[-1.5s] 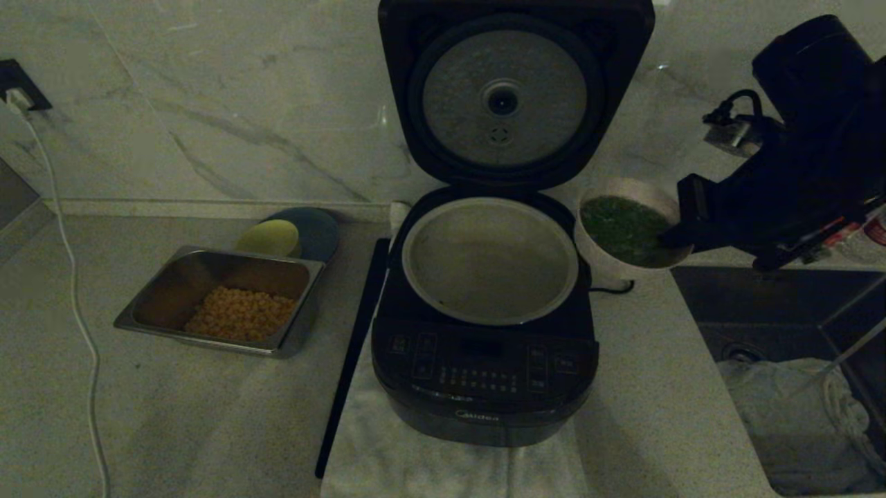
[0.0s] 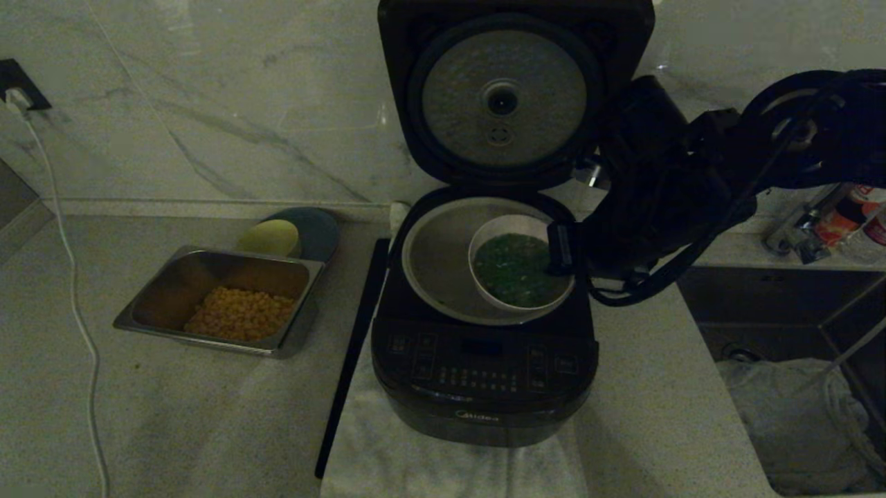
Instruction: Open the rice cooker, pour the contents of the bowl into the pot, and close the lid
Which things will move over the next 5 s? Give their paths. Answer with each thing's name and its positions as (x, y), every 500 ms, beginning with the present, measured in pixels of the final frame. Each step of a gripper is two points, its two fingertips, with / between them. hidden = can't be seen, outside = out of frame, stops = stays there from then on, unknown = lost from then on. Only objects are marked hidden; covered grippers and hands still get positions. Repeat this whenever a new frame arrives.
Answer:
pink bowl: (522, 264) (510, 261) (497, 257) (497, 246) (504, 232) (506, 216) (508, 199) (506, 182) (500, 178) (493, 176) (523, 167)
chopped green vegetables: (519, 270) (508, 267) (496, 265) (494, 261) (495, 255) (493, 264) (489, 279) (485, 284) (484, 289) stops
black robot gripper: (544, 270)/(554, 278) (532, 267)/(542, 275) (521, 264)/(531, 272) (519, 256)/(529, 264) (521, 246)/(531, 252) (524, 236)/(533, 241) (526, 227)/(534, 230) (524, 214)/(533, 217) (518, 210)/(527, 214) (512, 206)/(521, 209) (547, 191)/(557, 197)

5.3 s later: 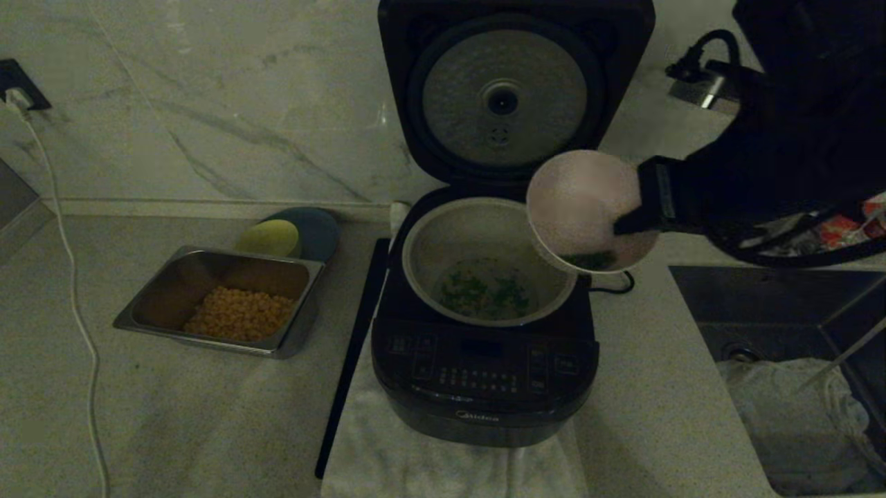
pink bowl: (592, 212) (744, 274) (830, 319) (883, 349) hidden hidden hidden (882, 357) (881, 357) (870, 346) (867, 347)
black robot gripper: (613, 228)/(626, 238) (760, 298)/(772, 309) outside outside outside outside outside outside outside (881, 371)/(885, 381) (876, 372)/(885, 382)

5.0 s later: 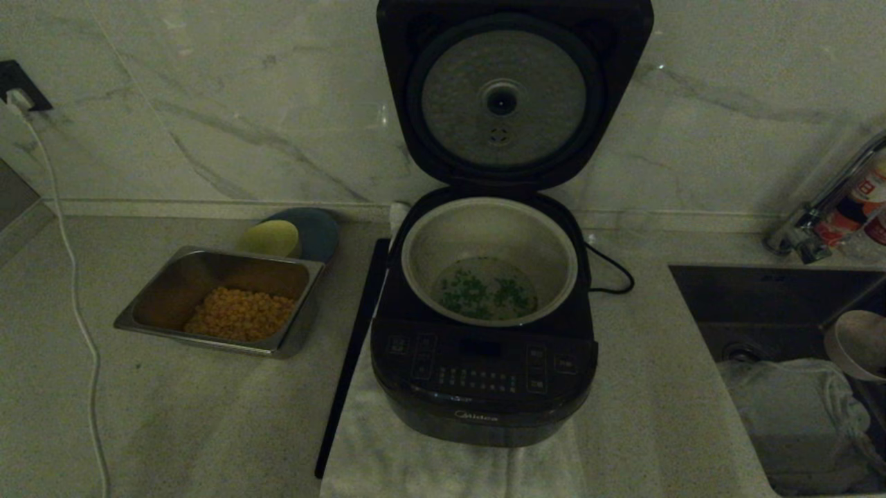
pink bowl: (867, 347) (838, 338) (797, 293) (748, 244) (649, 207) (536, 205) (483, 212) (481, 204) (481, 185) (475, 171) (470, 160)
black robot gripper: (876, 372)/(885, 382) (850, 364)/(860, 374) (814, 317)/(825, 326) (766, 264)/(778, 275) (669, 219)/(682, 230) (557, 216)/(570, 224) (504, 223)/(514, 230) (495, 219)/(504, 224) (491, 206)/(501, 210) (482, 199)/(491, 202) (480, 192)/(490, 195)

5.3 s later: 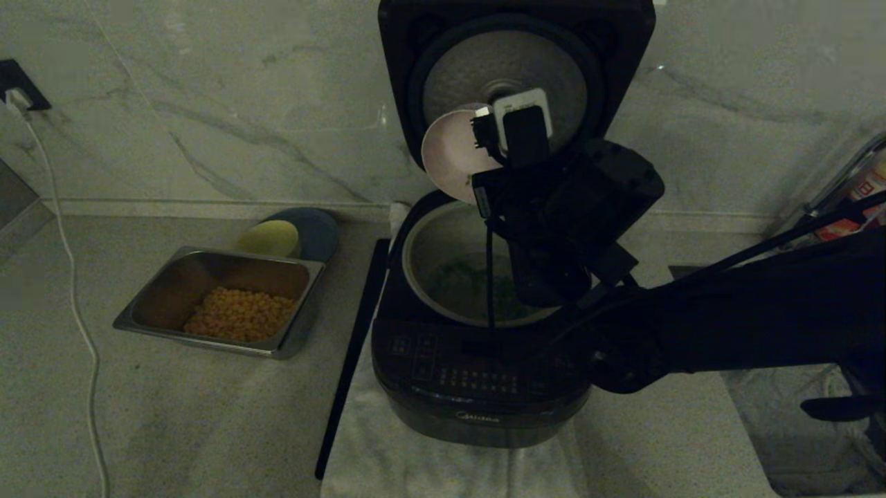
pink bowl: (468, 155) (467, 168) (508, 160) (629, 170) (815, 257) (883, 321) hidden hidden (883, 347) (877, 337) (877, 335)
black robot gripper: (479, 188)/(489, 191) (476, 201)/(486, 204) (525, 187)/(536, 192) (651, 193)/(665, 201) (795, 241)/(810, 250) outside outside outside outside outside outside

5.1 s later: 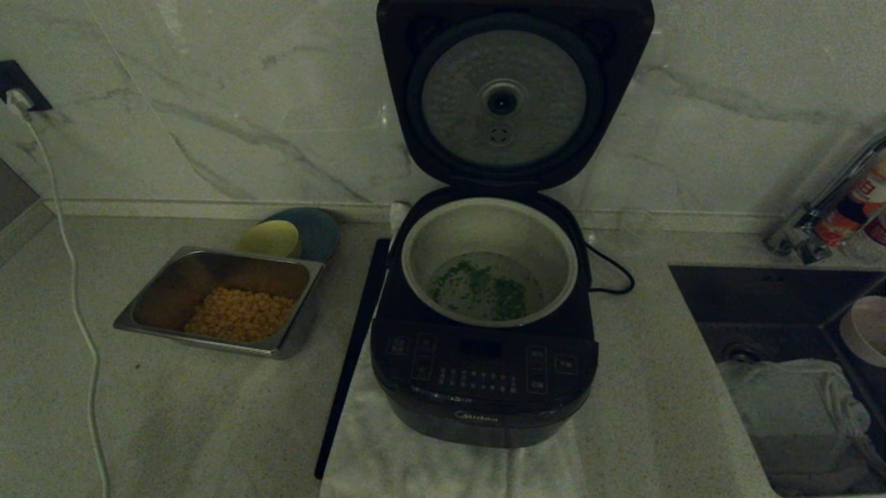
pink bowl: (878, 335) (841, 333) (756, 281) (668, 225) (586, 179) (546, 193) (507, 208) (477, 209) (467, 186) (472, 166) (475, 160)
black robot gripper: outside (857, 361)/(867, 371) (777, 304)/(787, 313) (692, 243)/(702, 251) (611, 192)/(622, 200) (566, 207)/(577, 215) (520, 223)/(531, 229) (485, 229)/(496, 234) (470, 215)/(480, 220) (478, 199)/(487, 202) (483, 194)/(492, 196)

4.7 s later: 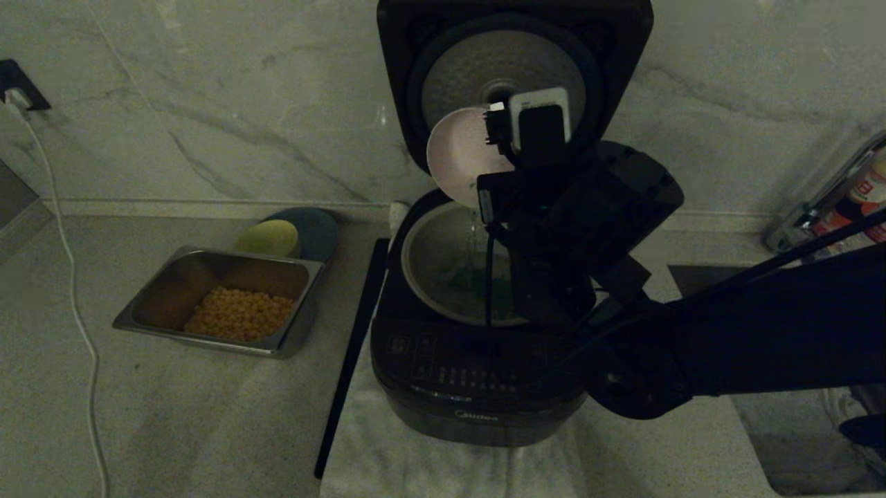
pink bowl: (478, 158) (473, 163) (478, 168) (517, 166) (677, 245) (746, 410) (688, 390) (667, 385) stops
black robot gripper: (485, 191)/(494, 194) (481, 197)/(490, 200) (486, 201)/(496, 204) (533, 194)/(544, 198) (701, 256)/(715, 267) (766, 421)/(779, 432) (703, 406)/(715, 415) (683, 401)/(694, 410) (676, 400)/(690, 409) (670, 377)/(686, 388) (702, 325)/(710, 335)

